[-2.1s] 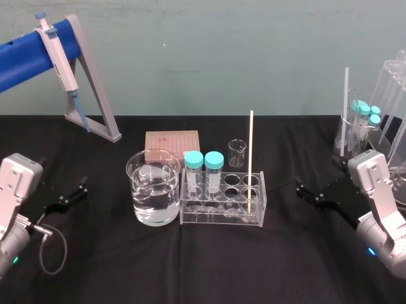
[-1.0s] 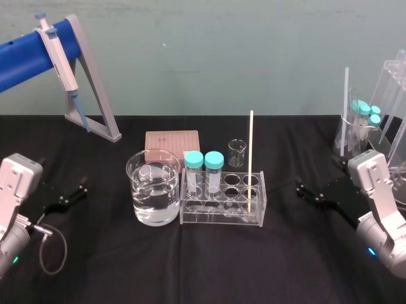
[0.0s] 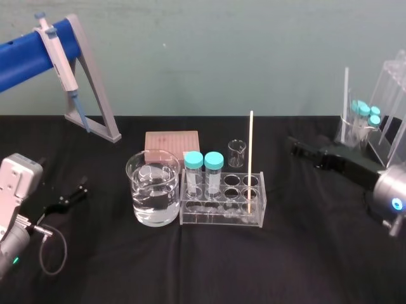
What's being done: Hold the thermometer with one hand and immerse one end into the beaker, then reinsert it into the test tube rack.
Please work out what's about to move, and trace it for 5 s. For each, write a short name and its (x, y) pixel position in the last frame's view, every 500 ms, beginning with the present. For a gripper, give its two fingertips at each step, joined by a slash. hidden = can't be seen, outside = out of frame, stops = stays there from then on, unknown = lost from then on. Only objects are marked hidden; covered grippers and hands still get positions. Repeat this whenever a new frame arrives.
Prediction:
thin cream thermometer rod: (251, 161) (251, 161) (251, 161) (251, 161) (251, 161) (250, 161) (249, 161) (250, 158) (251, 144) (226, 112) (202, 79)
robot's right gripper: (286, 137)/(315, 136) (262, 137)/(285, 142) (239, 136)/(262, 139) (227, 136)/(250, 138) (224, 135)/(243, 137) (231, 135)/(240, 136) (239, 136)/(240, 136) (241, 133)/(242, 133) (249, 121)/(250, 121) (252, 74)/(254, 73) (200, 43)/(202, 42)

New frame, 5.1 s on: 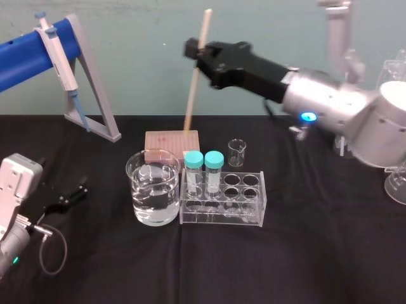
thin cream thermometer rod: (197, 73) (159, 108) (153, 131) (154, 141) (155, 146) (155, 149) stops
robot's right gripper: (184, 45)/(186, 44) (137, 86)/(140, 84) (138, 107)/(140, 105) (139, 121)/(141, 119) (139, 125)/(141, 124) stops

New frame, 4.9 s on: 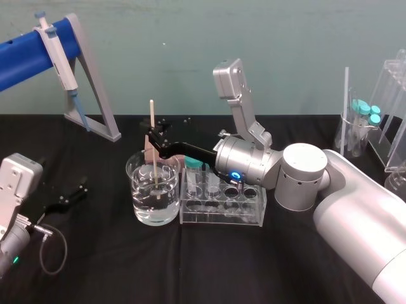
thin cream thermometer rod: (155, 149) (155, 149) (155, 149) (155, 149) (155, 149) (155, 149) (155, 148) (164, 131) (209, 86) (247, 73) (262, 104)
robot's right gripper: (139, 125)/(141, 123) (139, 125)/(141, 123) (139, 125)/(141, 123) (139, 125)/(141, 123) (139, 125)/(141, 123) (139, 125)/(141, 123) (139, 125)/(141, 123) (140, 110)/(142, 108) (172, 46)/(174, 44) (241, 42)/(244, 41) (253, 82)/(256, 81)

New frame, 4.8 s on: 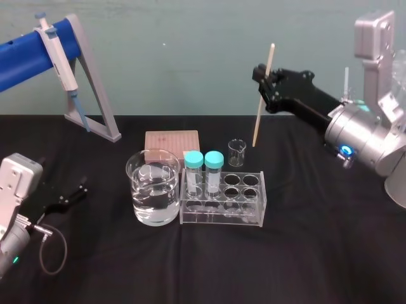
thin cream thermometer rod: (263, 95) (260, 117) (256, 117) (261, 123) (260, 134) (257, 143) (254, 151) (254, 155) (254, 158) (246, 162) (244, 163)
robot's right gripper: (253, 68)/(255, 67) (251, 93)/(254, 91) (247, 92)/(249, 91) (253, 98)/(256, 97) (252, 109)/(254, 108) (247, 120)/(249, 119) (245, 128)/(248, 127) (246, 133)/(249, 132) (244, 135)/(249, 133) (239, 137)/(257, 130) (248, 131)/(278, 121)

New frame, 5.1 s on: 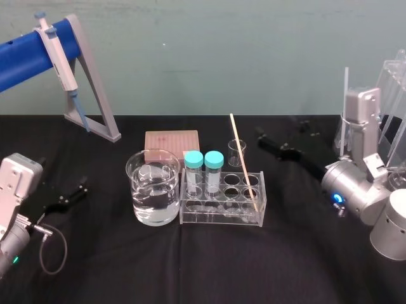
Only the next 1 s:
robot's right gripper: (257, 127)/(288, 117) (279, 138)/(314, 135) (275, 146)/(309, 143)

